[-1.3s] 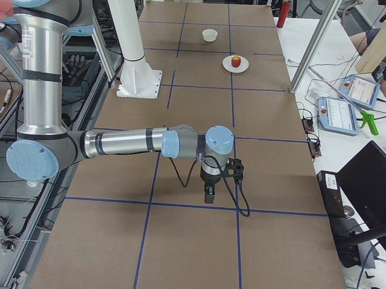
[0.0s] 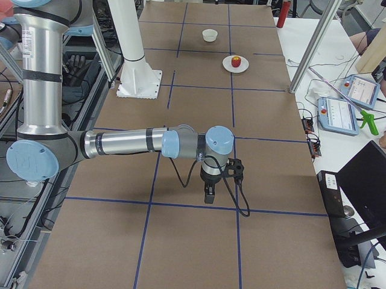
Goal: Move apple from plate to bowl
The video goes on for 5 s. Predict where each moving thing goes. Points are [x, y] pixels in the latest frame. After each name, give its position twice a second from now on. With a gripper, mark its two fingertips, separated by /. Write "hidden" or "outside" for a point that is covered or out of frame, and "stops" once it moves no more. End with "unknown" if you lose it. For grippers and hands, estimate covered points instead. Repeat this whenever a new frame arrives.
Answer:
red apple: [236, 61] [236, 61] [236, 61] [236, 61] [236, 61] [235, 60] [232, 52] [229, 45] [223, 38] [213, 32] [208, 28]
right gripper: outside outside outside [240, 56]/[239, 51] [239, 61]/[238, 56] [238, 64]/[237, 60] [233, 56]/[233, 52] [229, 48]/[229, 44] [222, 41]/[222, 37] [212, 34]/[212, 31] [205, 31]/[206, 27]

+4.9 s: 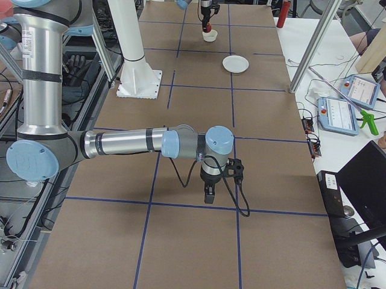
right gripper: [204, 30]/[205, 27] [207, 32]/[207, 28] [210, 30]/[210, 26] [213, 25]/[213, 21] [216, 20]/[216, 16] outside outside outside outside outside outside

